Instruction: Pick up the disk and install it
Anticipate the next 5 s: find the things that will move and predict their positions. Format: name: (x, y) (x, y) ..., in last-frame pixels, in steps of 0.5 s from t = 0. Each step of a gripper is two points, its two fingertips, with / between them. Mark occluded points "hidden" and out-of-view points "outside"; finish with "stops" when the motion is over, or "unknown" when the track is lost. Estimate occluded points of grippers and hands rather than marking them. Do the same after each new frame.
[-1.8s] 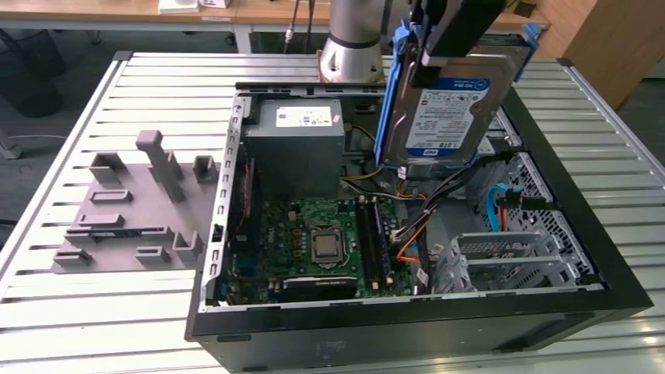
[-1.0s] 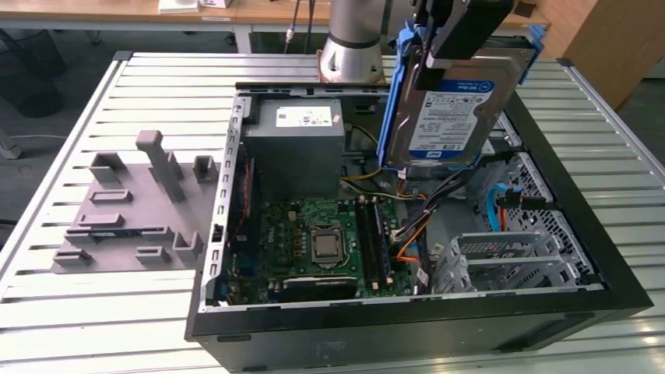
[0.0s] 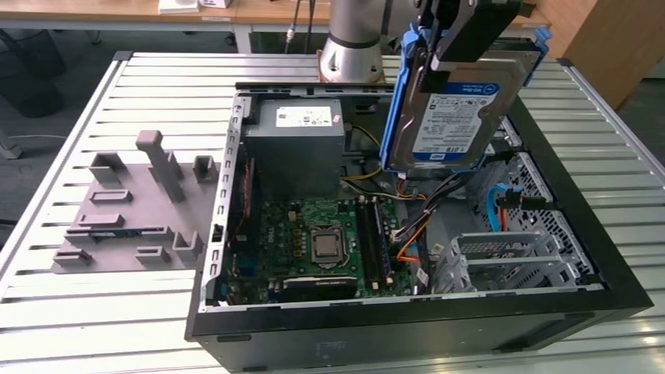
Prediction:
hard disk in blue caddy: (459, 106) (460, 107) (461, 108) (461, 109) (462, 110) (463, 111) (464, 113) (464, 115) (466, 118) (468, 121) (469, 123)
black two-finger gripper: (432, 90)/(430, 78) (433, 92)/(431, 79) (434, 94)/(432, 81) (434, 96)/(432, 83) (435, 97)/(433, 84) (435, 98)/(433, 85) (436, 99)/(434, 87) (436, 101)/(434, 89) (437, 104)/(435, 92) (439, 108)/(437, 95) (440, 110)/(438, 98)

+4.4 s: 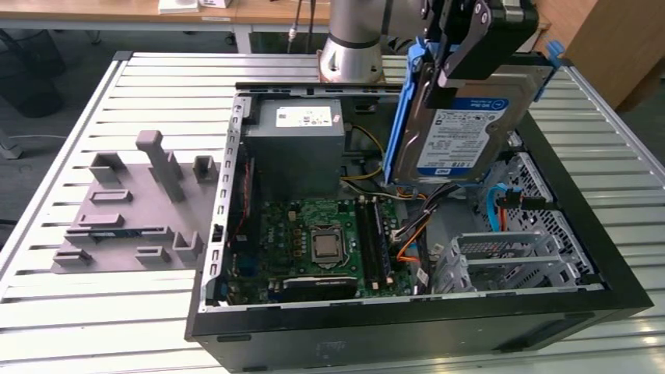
hard disk in blue caddy: (468, 121) (469, 123) (471, 125) (470, 124) (470, 124) (470, 124) (472, 129) (475, 134) (477, 139) (480, 144) (482, 146)
black two-finger gripper: (439, 107)/(436, 95) (440, 110)/(438, 97) (442, 112)/(439, 100) (441, 111)/(439, 99) (441, 111)/(439, 99) (441, 111)/(439, 99) (443, 117)/(441, 104) (445, 122)/(443, 110) (447, 128)/(445, 115) (449, 134)/(447, 120) (451, 136)/(448, 123)

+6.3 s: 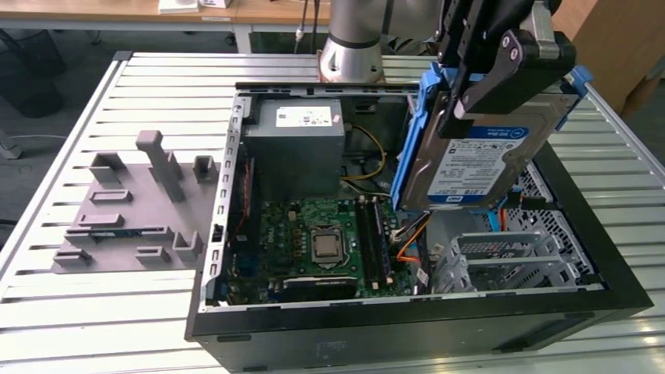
hard disk in blue caddy: (484, 146) (485, 148) (486, 149) (487, 150) (489, 151) (491, 152) (493, 153) (495, 155) (496, 157) (499, 159) (502, 160)
black two-finger gripper: (453, 136)/(451, 123) (454, 137)/(452, 124) (456, 138)/(453, 125) (457, 139)/(454, 126) (459, 141)/(456, 127) (461, 142)/(458, 128) (463, 143)/(460, 130) (465, 145)/(462, 132) (467, 148)/(464, 135) (469, 149)/(466, 136) (472, 151)/(469, 137)

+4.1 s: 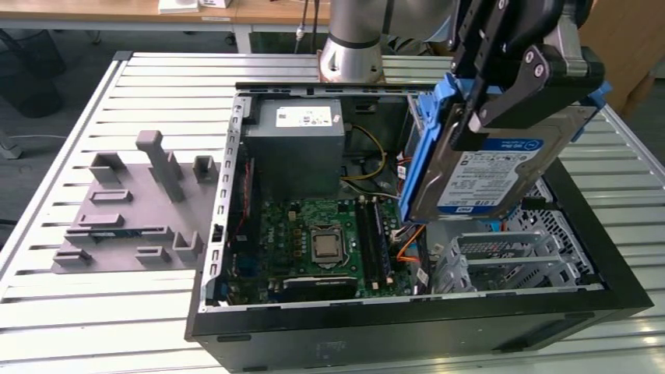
hard disk in blue caddy: (497, 158) (500, 159) (502, 161) (505, 163) (508, 165) (510, 166) (512, 167) (514, 169) (515, 172) (517, 175) (519, 177)
black two-finger gripper: (468, 149)/(464, 135) (470, 149)/(467, 136) (472, 152)/(469, 138) (475, 155)/(472, 141) (478, 157)/(475, 144) (480, 158)/(477, 145) (483, 160)/(480, 146) (484, 163)/(481, 149) (486, 166)/(483, 152) (487, 169)/(484, 155) (489, 172)/(485, 157)

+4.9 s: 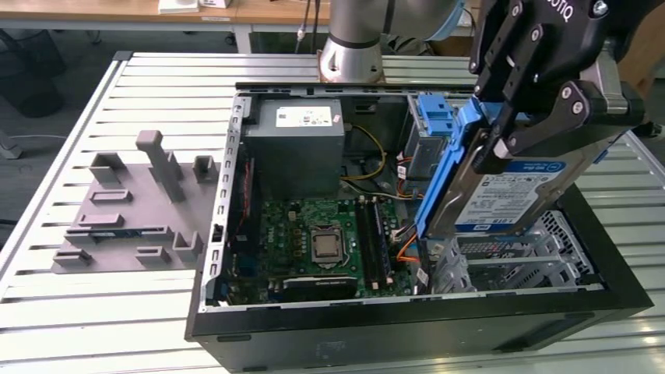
hard disk in blue caddy: (519, 177) (519, 178) (520, 180) (521, 182) (523, 183) (525, 186) (526, 188) (529, 189) (531, 190) (534, 190) (537, 191)
black two-finger gripper: (488, 171)/(485, 157) (489, 174)/(486, 159) (490, 176)/(487, 161) (491, 178)/(488, 163) (494, 179)/(490, 165) (496, 182)/(493, 168) (497, 185)/(494, 171) (501, 186)/(497, 172) (504, 187)/(500, 172) (507, 188)/(503, 173) (511, 189)/(506, 174)

